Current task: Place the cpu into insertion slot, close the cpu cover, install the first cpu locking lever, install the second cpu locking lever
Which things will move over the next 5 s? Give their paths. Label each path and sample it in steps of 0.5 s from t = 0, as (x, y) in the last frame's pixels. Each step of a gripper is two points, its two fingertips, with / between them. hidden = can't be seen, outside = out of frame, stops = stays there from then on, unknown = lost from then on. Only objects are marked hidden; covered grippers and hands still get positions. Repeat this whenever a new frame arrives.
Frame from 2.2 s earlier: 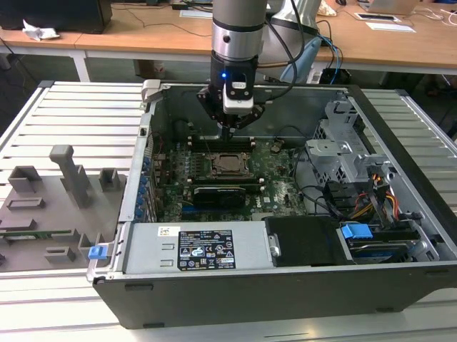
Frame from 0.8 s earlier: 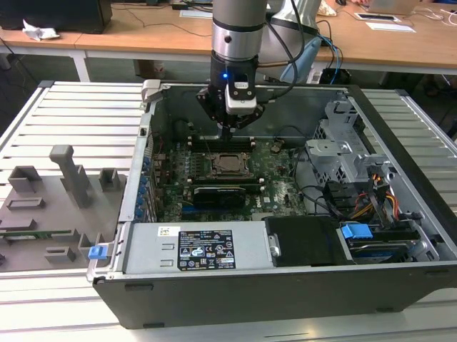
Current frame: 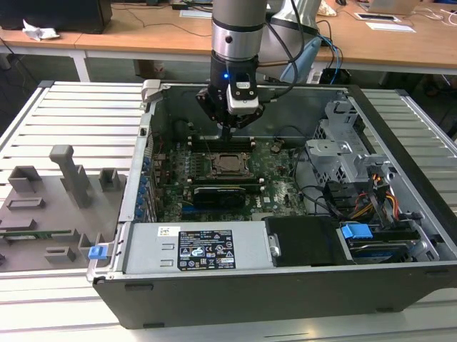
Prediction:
gripper: (227, 141)/(227, 141) (227, 141)/(227, 141) (227, 141)/(226, 141) (226, 141)/(226, 141) (225, 142)/(225, 141) (222, 143)/(222, 142) (218, 143)/(218, 143) (207, 143)/(207, 143) (200, 142)/(199, 142) (197, 141)/(197, 141) (196, 139)/(196, 139)

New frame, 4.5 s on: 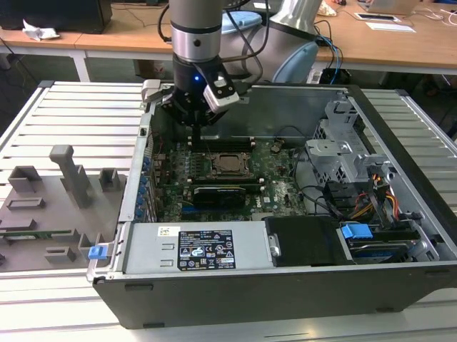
first metal CPU locking lever: (207, 145) (210, 145) (213, 145) (216, 145) (219, 145) (226, 148) stops
gripper: (197, 141)/(197, 141) (196, 139)/(196, 139) (196, 137)/(196, 137) (201, 136)/(200, 136) (211, 137)/(210, 137) (223, 137)/(223, 137) (226, 136)/(225, 136) (226, 138)/(225, 138) (226, 140)/(226, 140) stops

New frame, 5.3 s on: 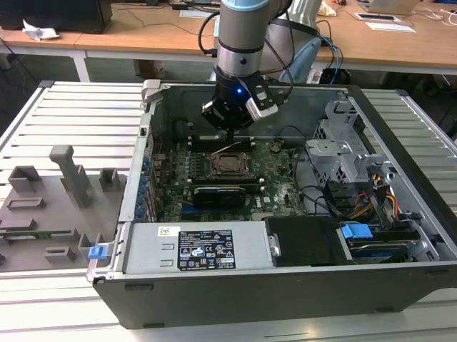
gripper: (229, 143)/(229, 143) (230, 144)/(230, 144) (231, 144)/(231, 144) (235, 149)/(234, 149) (235, 150)/(234, 150) stops

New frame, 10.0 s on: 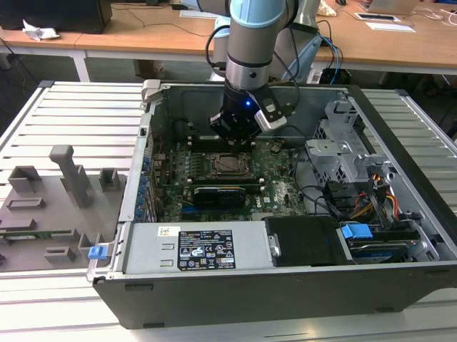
gripper: (236, 153)/(235, 153) (236, 151)/(236, 151) (237, 147)/(236, 147) (237, 145)/(236, 146) (237, 148)/(237, 148) (238, 152)/(237, 152) (238, 156)/(238, 156) (238, 158)/(238, 159) (238, 161)/(238, 161) (239, 163)/(238, 163) (239, 167)/(239, 167)

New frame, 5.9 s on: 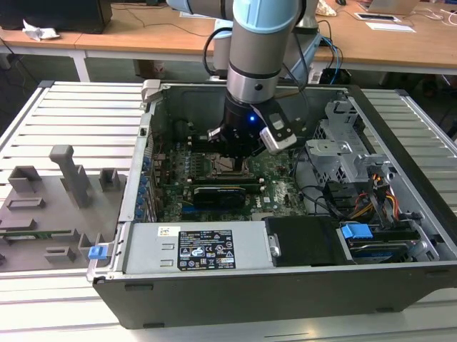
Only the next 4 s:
gripper: (237, 170)/(237, 170) (229, 170)/(229, 170) (225, 171)/(225, 171) (225, 172)/(225, 172) (224, 172)/(224, 172) (221, 172)/(221, 172) (218, 172)/(218, 172) stops

